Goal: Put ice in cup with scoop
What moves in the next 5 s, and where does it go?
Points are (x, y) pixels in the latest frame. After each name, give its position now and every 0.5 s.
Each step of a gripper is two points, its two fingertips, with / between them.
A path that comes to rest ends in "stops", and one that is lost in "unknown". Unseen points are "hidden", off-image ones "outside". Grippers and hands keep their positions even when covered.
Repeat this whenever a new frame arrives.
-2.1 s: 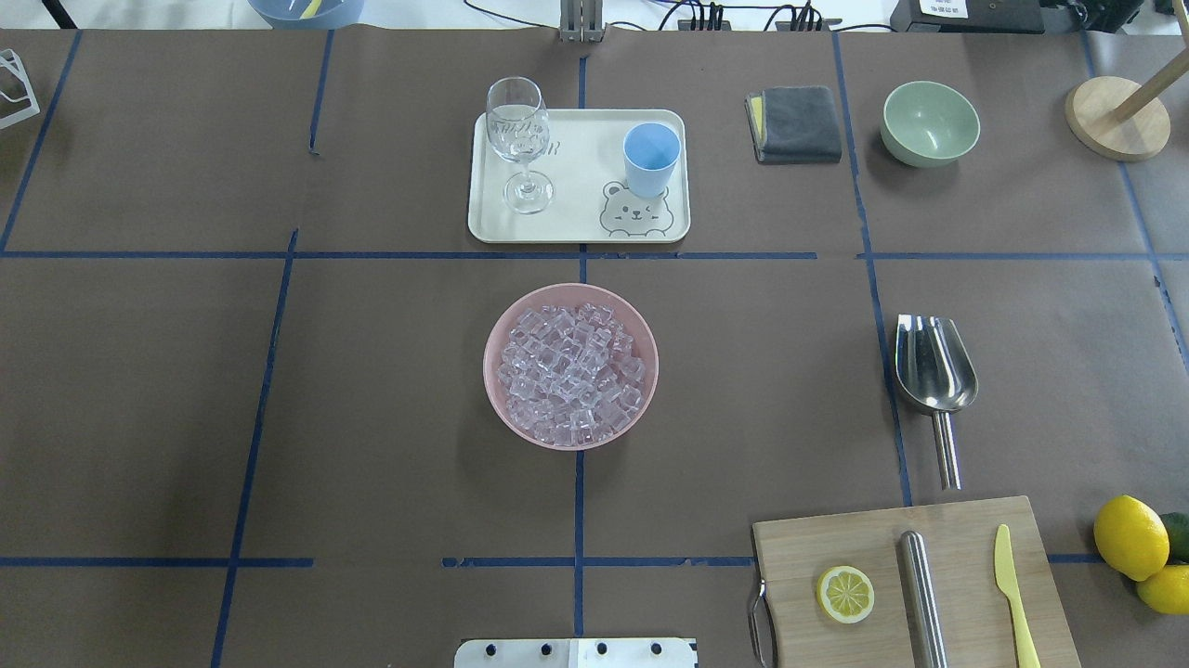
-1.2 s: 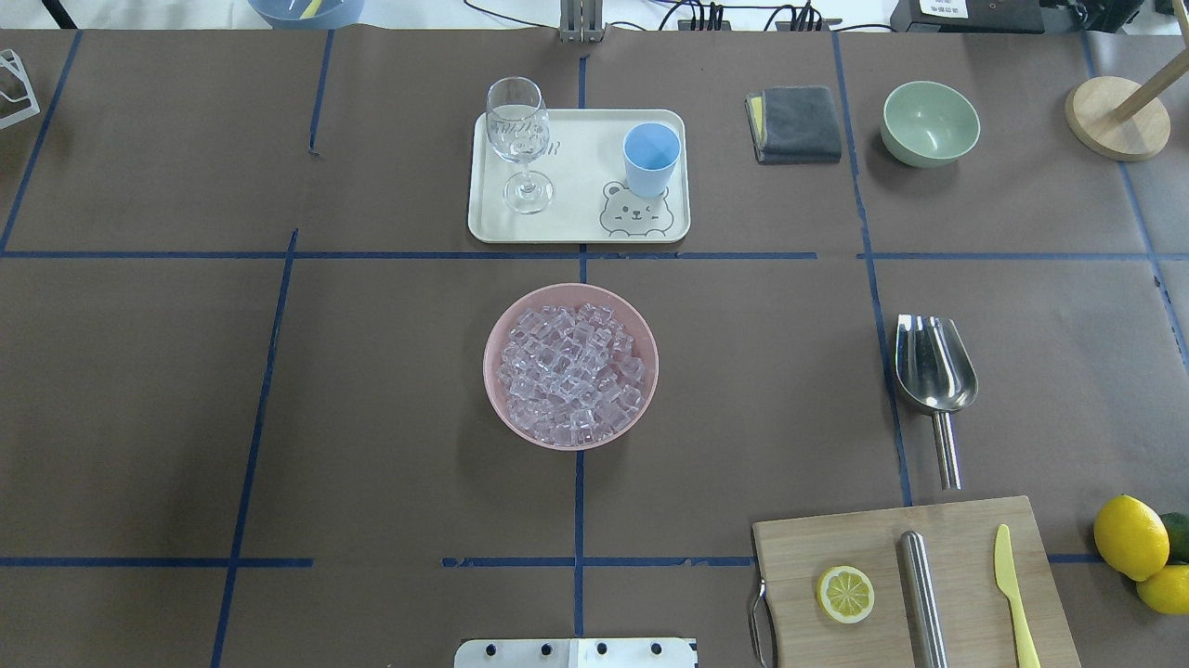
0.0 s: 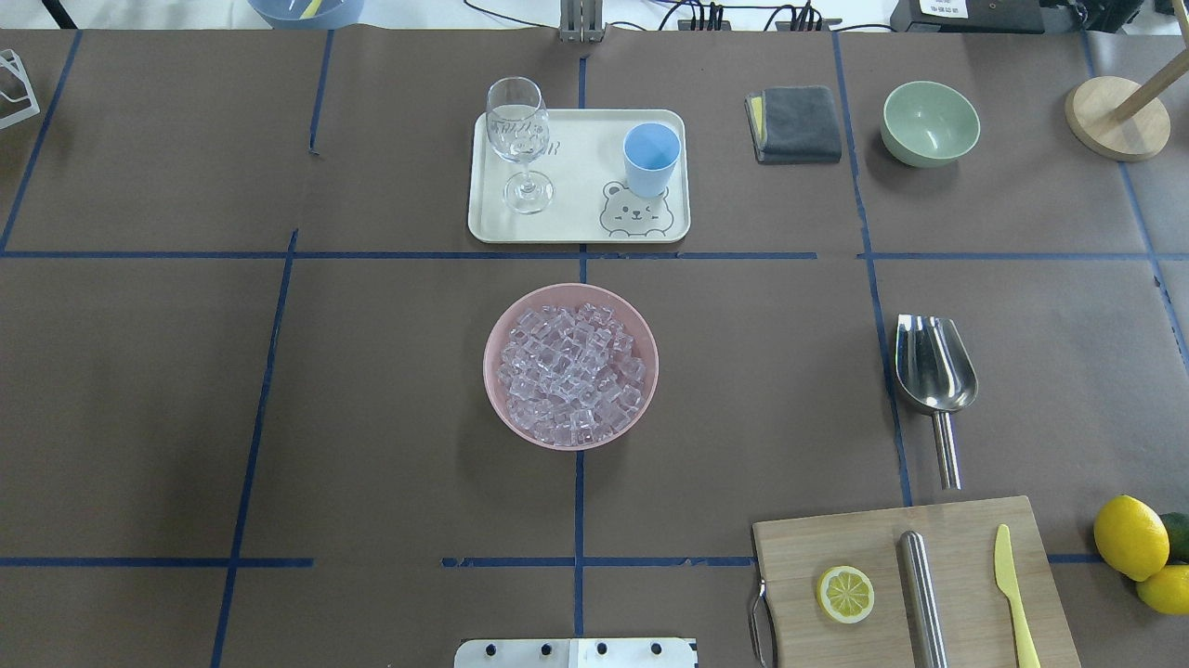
robot's left gripper: outside outside outside/(30, 207) (191, 222)/(199, 285) (354, 301)/(345, 366) (442, 339)/(433, 406) (486, 352)/(478, 419) (500, 353)/(495, 421) stops
robot's right gripper: outside outside outside outside outside outside outside (1169, 269)/outside (1082, 284)/(1159, 281) (1000, 352)/(1080, 356) (940, 430)/(1016, 436)

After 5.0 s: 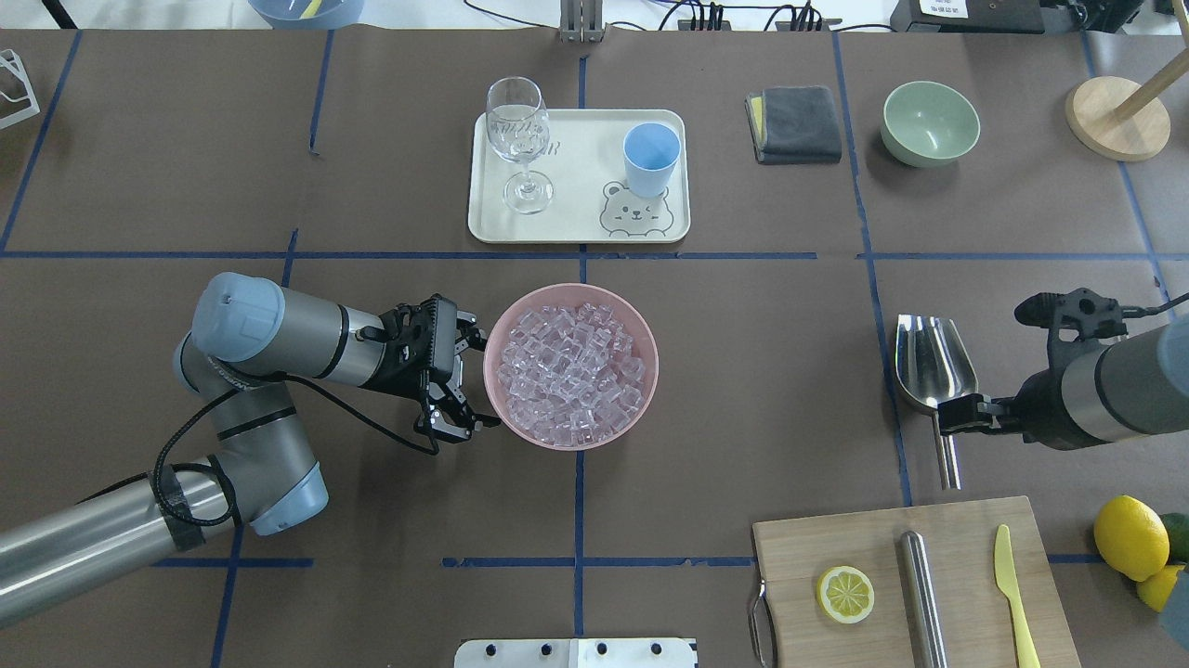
metal ice scoop: (936, 382) (936, 382) (936, 382) (933, 379) (928, 361) (893, 330) (842, 332) (778, 336) (708, 358) (668, 382) (641, 384)
robot's right gripper: (944, 426)/(1020, 432) (921, 451)/(989, 455) (916, 467)/(972, 469) (930, 472)/(946, 472) (930, 443)/(946, 442) (917, 424)/(930, 415) (921, 408)/(930, 394) (877, 394)/(886, 377) (812, 415)/(822, 397) (768, 438)/(778, 419) (740, 440)/(750, 421)

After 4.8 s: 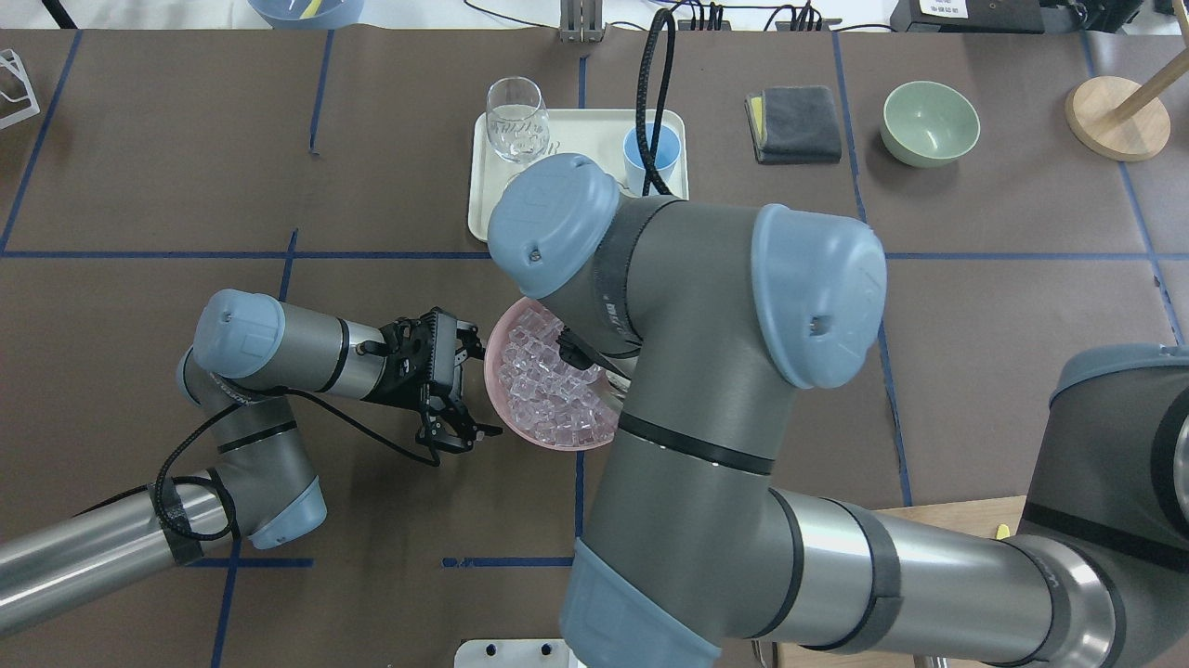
metal ice scoop: (650, 386) (625, 382) (609, 380) (604, 378) (599, 377) (594, 375) (594, 369) (600, 357) (607, 333) (634, 289) (687, 230)
pink bowl of ice cubes: (570, 366) (570, 366) (570, 365) (572, 358) (573, 350) (574, 343) stops
robot's right gripper: (748, 441)/(758, 422) (734, 444)/(744, 425) (719, 446)/(728, 427) (691, 435)/(700, 417) (683, 429)/(692, 412) (676, 427)/(684, 411) (690, 428)/(699, 412) (692, 424)/(702, 409) (687, 417)/(699, 403) (692, 392)/(705, 379) (756, 313)/(771, 302)

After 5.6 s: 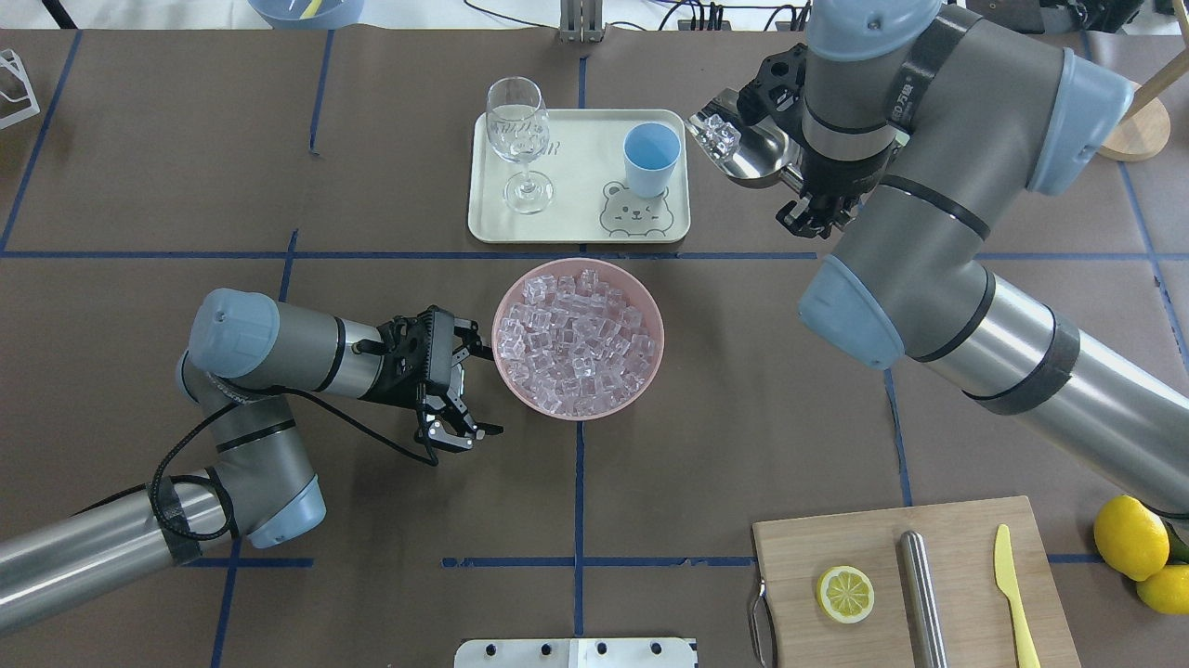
metal ice scoop: (756, 154) (757, 155) (750, 164) (742, 169) (737, 156) hidden hidden hidden (815, 55) (960, 141) (1000, 223)
robot's right gripper: (820, 234)/(833, 223) (825, 231)/(839, 219) (814, 228)/(826, 215) (827, 228)/(837, 214) (822, 213)/(832, 199) (820, 182)/(830, 168) (815, 175)/(824, 161) (825, 151)/(837, 138) (899, 161)/(916, 153) (1001, 247)/(1021, 242) (1015, 337)/(1034, 335)

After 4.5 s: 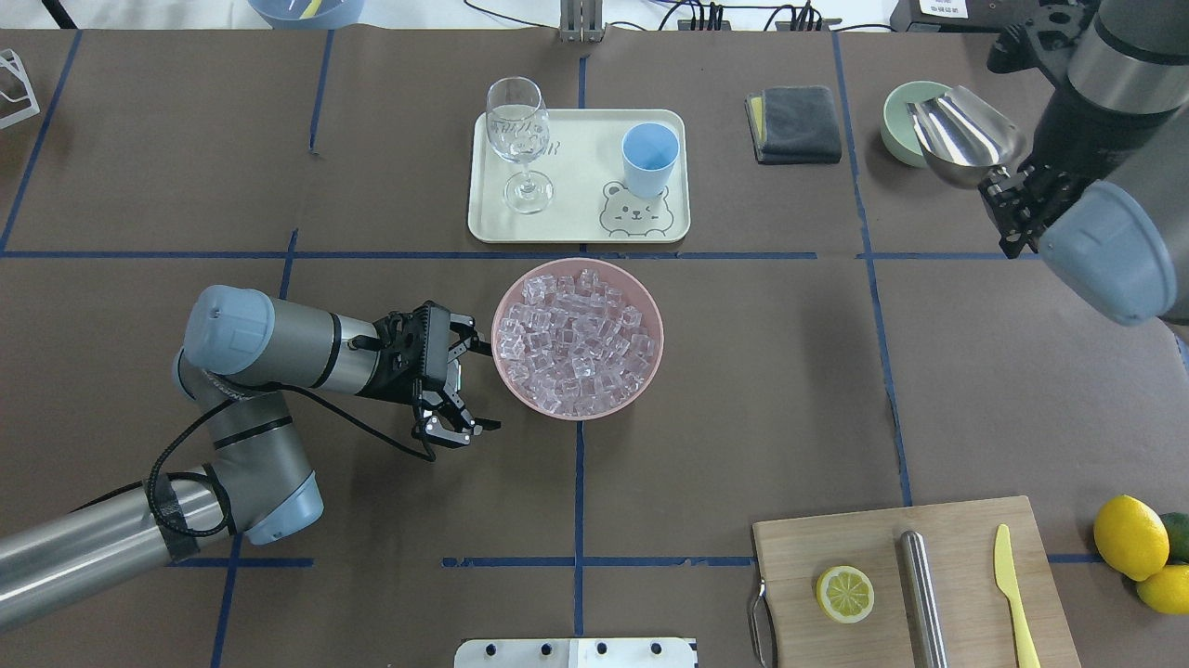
metal ice scoop: (973, 148) (999, 231) (986, 319) (960, 350) (941, 371) (937, 373) stops
robot's left gripper: (505, 357)/(502, 426) (504, 357)/(501, 426) (503, 359)/(500, 428) (501, 361)/(498, 430) (500, 362)/(497, 430) (500, 362)/(497, 430) (500, 362)/(497, 430) (501, 361)/(497, 430) (494, 349)/(492, 418) (454, 309)/(454, 377) (374, 245)/(377, 310)
robot's right gripper: (1006, 255)/(1026, 251) (1013, 345)/(1031, 344) (981, 419)/(998, 420) (949, 457)/(966, 458) (940, 468)/(957, 468) (939, 471)/(955, 471) (936, 473)/(953, 473) (912, 463)/(969, 463) (914, 388)/(986, 387) (1060, 301)/(1134, 282) outside

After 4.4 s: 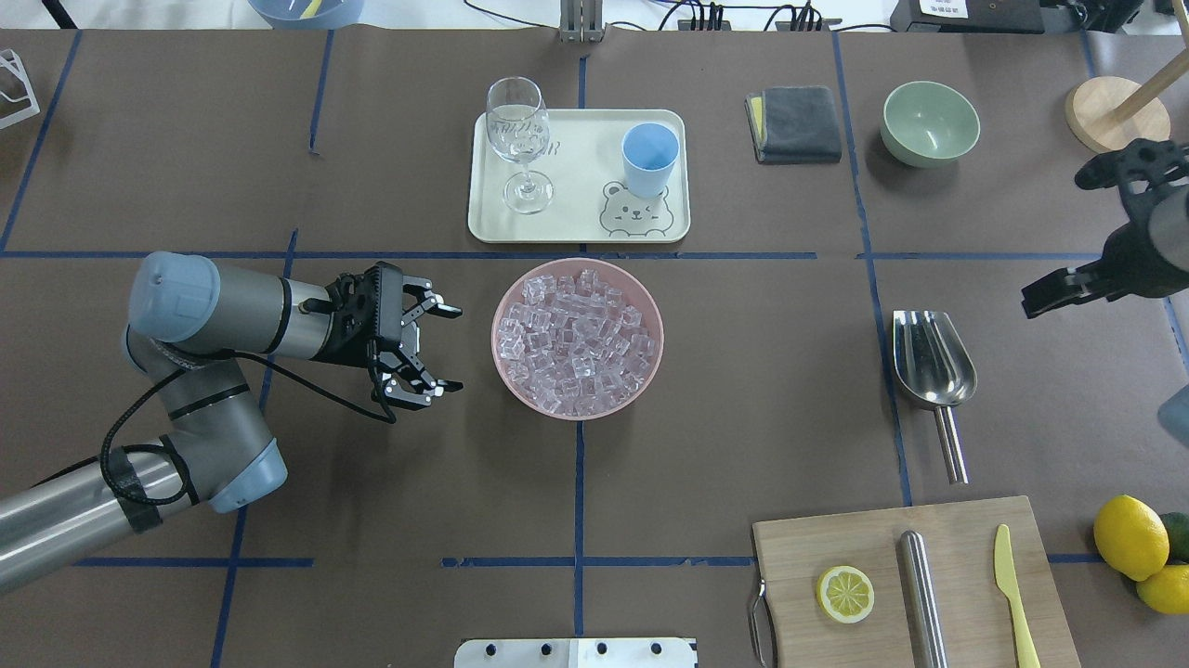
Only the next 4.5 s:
robot's left gripper: (464, 318)/(463, 386) (393, 260)/(394, 325) (257, 180)/(272, 240) (72, 123)/(102, 167) outside outside outside outside stops
robot's right gripper: (1027, 313)/(1101, 297) outside outside outside outside outside outside outside outside outside

